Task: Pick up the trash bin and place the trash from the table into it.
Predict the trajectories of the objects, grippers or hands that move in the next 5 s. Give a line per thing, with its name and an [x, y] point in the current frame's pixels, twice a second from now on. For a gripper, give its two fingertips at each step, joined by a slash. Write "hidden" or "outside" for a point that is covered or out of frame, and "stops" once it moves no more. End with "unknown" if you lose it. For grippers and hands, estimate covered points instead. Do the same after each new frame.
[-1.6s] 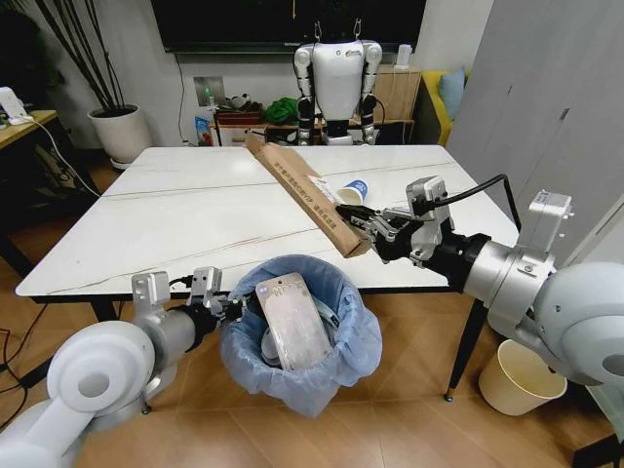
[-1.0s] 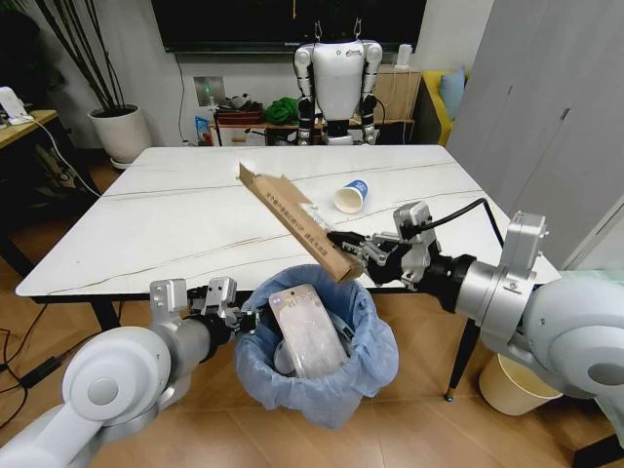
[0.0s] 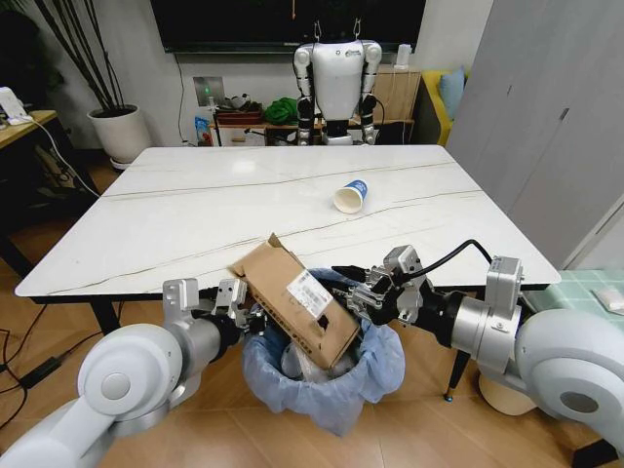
trash bin with blue liner: [323, 350] [317, 366] [311, 383] [316, 389] [321, 389] [322, 386] [323, 381] [325, 378] [325, 376] [325, 375] [319, 371]
flat brown cardboard box: [295, 301] [297, 324] [298, 347] [305, 356] [310, 358] [310, 354] [310, 349] [310, 346] [311, 344] [311, 343] [304, 336]
blue and white paper cup: [351, 196] [351, 196] [351, 196] [351, 196] [351, 196] [351, 196] [351, 196] [352, 196] [355, 185] [355, 170] [331, 188]
clear plastic package: [315, 338] [309, 359] [303, 380] [308, 387] [313, 390] [314, 386] [315, 381] [317, 378] [317, 376] [317, 375] [311, 368]
robot's left gripper: [272, 311]/[273, 311] [271, 327]/[272, 327] [263, 344]/[265, 344] [271, 347]/[273, 347] [276, 348]/[277, 348] [273, 346]/[274, 346] [275, 341]/[276, 341] [276, 338]/[277, 338] [277, 337]/[278, 337] [276, 336]/[277, 336] [272, 334]/[273, 334]
robot's right gripper: [333, 272]/[324, 280] [370, 214]/[337, 231] [407, 182]/[370, 189] [412, 199]/[379, 196] [403, 195]/[372, 195] [382, 184]/[351, 186] [369, 196]/[344, 199] [364, 198]/[356, 199] [366, 192]/[366, 192] [367, 161]/[367, 161] [355, 178]/[355, 178]

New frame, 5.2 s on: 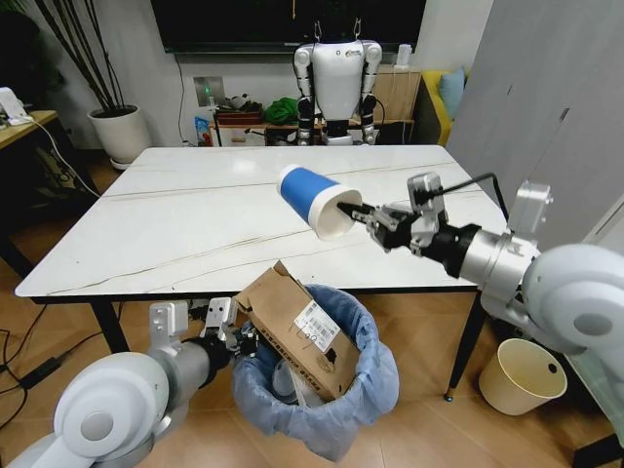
trash bin with blue liner: [316, 368] [313, 364] [311, 364] [311, 363] [317, 363] [325, 363] [329, 370] [318, 385] [312, 389] [308, 392] [304, 395]
flat brown cardboard box: [299, 331] [297, 327] [296, 327] [295, 327] [300, 326] [306, 325] [310, 331] [300, 343] [295, 347] [291, 351] [286, 355]
blue and white paper cup: [319, 201] [325, 267] [336, 296] [340, 301] [341, 318] [343, 338] [343, 363] [335, 382] [331, 388] [327, 393] [324, 398]
clear plastic package: [307, 364] [305, 359] [303, 358] [303, 358] [309, 357] [315, 356] [319, 362] [310, 380] [304, 386] [300, 391] [296, 396]
robot's left gripper: [267, 330]/[268, 330] [263, 326]/[264, 326] [259, 321]/[260, 321] [262, 324]/[263, 324] [261, 320]/[262, 320] [275, 321]/[276, 321] [282, 331]/[283, 331] [272, 345]/[273, 345] [266, 347]/[267, 347] [263, 360]/[264, 360] [257, 357]/[259, 357]
robot's right gripper: [341, 185]/[341, 185] [341, 273]/[341, 273] [366, 284]/[357, 289] [386, 273]/[358, 290] [377, 280]/[345, 303] [371, 260]/[338, 284] [398, 224]/[361, 238] [451, 213]/[411, 217] [478, 214]/[435, 215] [500, 242]/[455, 238] [494, 264]/[447, 262]

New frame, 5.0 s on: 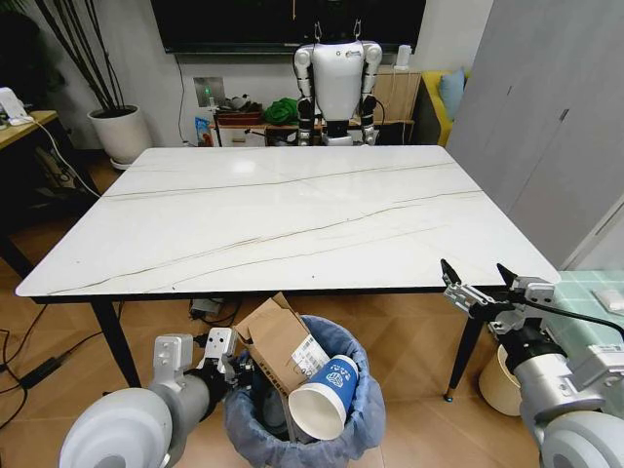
trash bin with blue liner: [304, 395] [304, 395] [304, 396] [302, 396] [299, 395] [297, 394] [295, 394] [293, 393] stops
flat brown cardboard box: [286, 355] [286, 355] [286, 356] [283, 357] [281, 356] [279, 356] [278, 355] [276, 355] stops
blue and white paper cup: [324, 398] [323, 398] [323, 398] [320, 399] [318, 399] [316, 398] [314, 397] [312, 396] stops
clear plastic package: [296, 396] [296, 396] [296, 397] [294, 398] [292, 397] [290, 396] [288, 395] [287, 394] stops
robot's left gripper: [257, 357]/[259, 357] [260, 353]/[261, 353] [257, 359]/[258, 359] [254, 360]/[256, 360] [253, 359]/[255, 359] [252, 359]/[254, 359] [252, 359]/[253, 359] [248, 357]/[249, 357] stops
robot's right gripper: [494, 264]/[447, 262] [486, 262]/[440, 261] [486, 261]/[440, 260] [484, 267]/[438, 266] [483, 272]/[437, 271] [485, 277]/[439, 276] [485, 280]/[440, 279] stops

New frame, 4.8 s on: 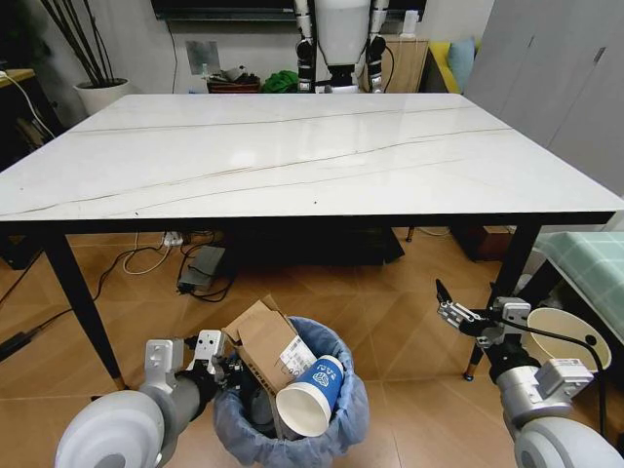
trash bin with blue liner: [291, 394] [287, 391] [283, 388] [283, 389] [283, 388] [280, 387] [268, 382] [251, 383] [236, 403] stops
flat brown cardboard box: [274, 356] [270, 353] [265, 350] [265, 351] [265, 350] [262, 349] [248, 344] [229, 346] [220, 369] [217, 373] [217, 373]
blue and white paper cup: [310, 396] [306, 392] [301, 389] [301, 392] [301, 390] [298, 388] [284, 378] [267, 372] [255, 397] [250, 400] [248, 399]
clear plastic package: [285, 395] [281, 391] [277, 388] [277, 390] [277, 388] [274, 387] [261, 380] [244, 377] [233, 401] stops
robot's left gripper: [246, 357]/[247, 357] [241, 355]/[242, 355] [238, 353]/[239, 353] [238, 353]/[239, 353] [238, 352]/[239, 352] [238, 352]/[239, 352] [232, 350]/[233, 350] [202, 357]/[204, 357] [193, 377]/[194, 377] stops

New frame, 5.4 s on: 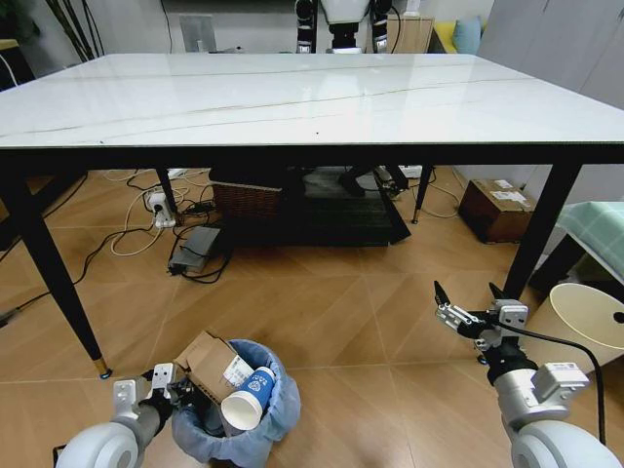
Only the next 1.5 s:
robot's left gripper: [197, 379]/[198, 379] [189, 378]/[203, 376] [167, 379]/[202, 378] [158, 354]/[202, 359]

